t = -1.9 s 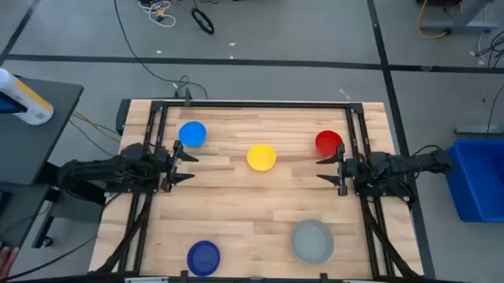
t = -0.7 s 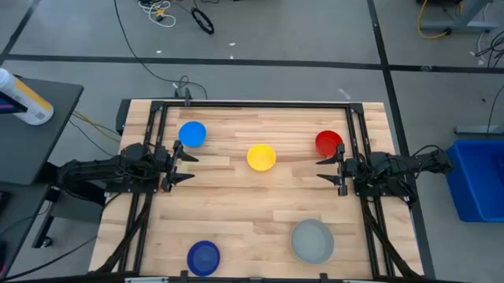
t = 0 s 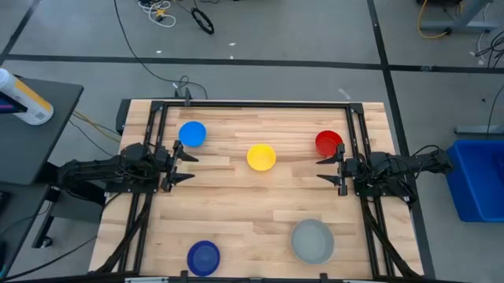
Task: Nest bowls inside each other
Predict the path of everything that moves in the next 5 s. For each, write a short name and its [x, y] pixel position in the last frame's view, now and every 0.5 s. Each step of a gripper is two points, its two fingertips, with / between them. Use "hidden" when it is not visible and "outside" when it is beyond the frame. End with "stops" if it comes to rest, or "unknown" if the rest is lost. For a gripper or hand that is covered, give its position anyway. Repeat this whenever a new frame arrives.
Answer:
red bowl: [329, 144] [329, 144] [329, 144] [329, 144] [329, 144] [329, 144] [329, 144] [329, 144] [329, 144] [329, 144] [318, 144]
robot's left gripper: [199, 161]/[195, 175] [199, 161]/[195, 175] [199, 160]/[196, 174] [197, 148]/[198, 162] [195, 141]/[198, 154] [196, 142]/[199, 156] stops
robot's right gripper: [317, 175]/[316, 163] [317, 174]/[316, 164] [318, 172]/[318, 161] [319, 171]/[318, 160] [318, 166]/[318, 157] [310, 169]/[312, 162] [312, 154]/[318, 148] [316, 151]/[323, 145] [316, 151]/[323, 146] [315, 150]/[321, 145] [315, 150]/[318, 147]

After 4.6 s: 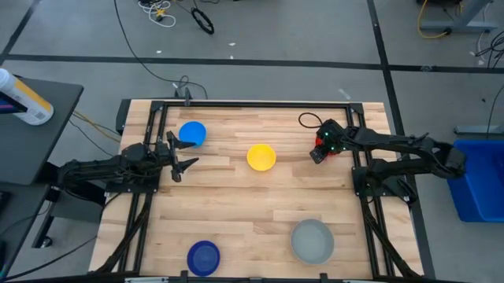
red bowl: [329, 144] [316, 144] [302, 144] [291, 151] [291, 188] [299, 219] [312, 238] [313, 242] stops
robot's right gripper: [315, 151]/[321, 146] [315, 149]/[316, 148] [301, 144]/[301, 144] [285, 160]/[285, 160] [294, 202]/[294, 202] [300, 233]/[300, 233] [308, 252]/[308, 252] [311, 257]/[311, 257] [307, 255]/[307, 255] [307, 259]/[308, 255] [297, 235]/[300, 225]

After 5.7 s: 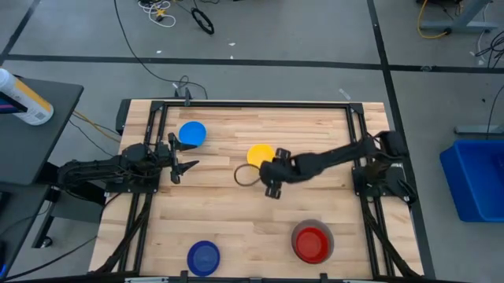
yellow bowl: [261, 157] [261, 157] [261, 157] [269, 166] [277, 175] [299, 204] [313, 226] [315, 237] [315, 242] [311, 241] [309, 240]
robot's right gripper: [267, 178]/[270, 168] [261, 171]/[264, 162] [259, 173]/[261, 166] [259, 172]/[259, 172] [270, 189]/[270, 189] [299, 219]/[299, 219] [306, 243]/[306, 243] [311, 253]/[311, 253] [310, 257]/[310, 257] [304, 254]/[304, 254] [301, 252]/[301, 252]

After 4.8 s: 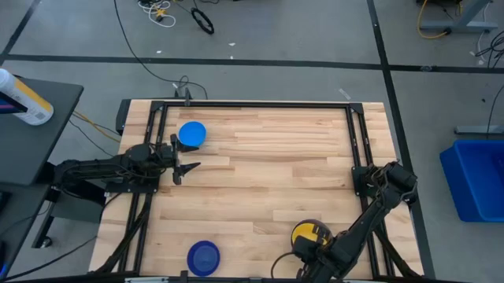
robot's left gripper: [199, 149]/[201, 163] [199, 149]/[201, 163] [199, 149]/[201, 163] [199, 149]/[201, 163] [202, 160]/[200, 173] [200, 151]/[205, 163] [196, 137]/[204, 147] [199, 137]/[207, 146] [201, 136]/[205, 141] stops
robot's right gripper: [302, 253]/[302, 253] [301, 256]/[302, 253] [300, 254]/[303, 245] [293, 242]/[296, 232] [256, 210]/[259, 200] [250, 207]/[252, 196] [256, 213]/[258, 202] [258, 217]/[260, 206] [259, 219]/[261, 209] [260, 218]/[261, 209] [266, 213]/[266, 213]

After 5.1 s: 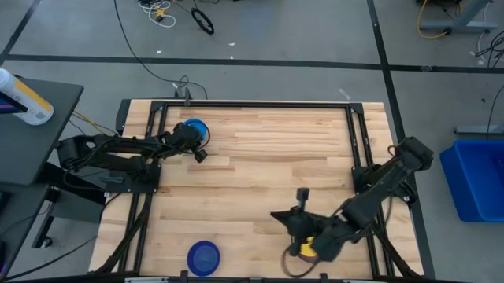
light blue bowl: [194, 131] [194, 131] [194, 131] [194, 131] [195, 130] [195, 130] [205, 139] [222, 154] [245, 180] [283, 216] [299, 232]
robot's left gripper: [203, 138]/[203, 139] [204, 139]/[204, 139] [204, 139]/[204, 139] [204, 139]/[204, 139] [205, 138]/[205, 138] [205, 138]/[205, 138] [207, 140]/[207, 140] [224, 157]/[224, 157] [246, 196]/[246, 196] [285, 235]/[285, 235] [292, 251]/[292, 251]
robot's right gripper: [271, 213]/[271, 212] [300, 185]/[300, 185] [311, 175]/[311, 175] [312, 169]/[312, 168] [309, 179]/[309, 178] [304, 162]/[304, 161] [305, 154]/[305, 153] stops

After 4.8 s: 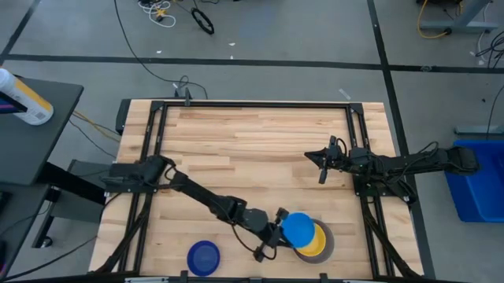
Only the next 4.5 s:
light blue bowl: [298, 230] [302, 234] [305, 236] [306, 238] stops
robot's left gripper: [293, 247]/[293, 247] [294, 254]/[294, 254] [302, 253]/[302, 253] [302, 250]/[302, 250] [305, 247]/[300, 255] [289, 239]/[281, 251] [234, 225]/[228, 237] [211, 235]/[206, 248] stops

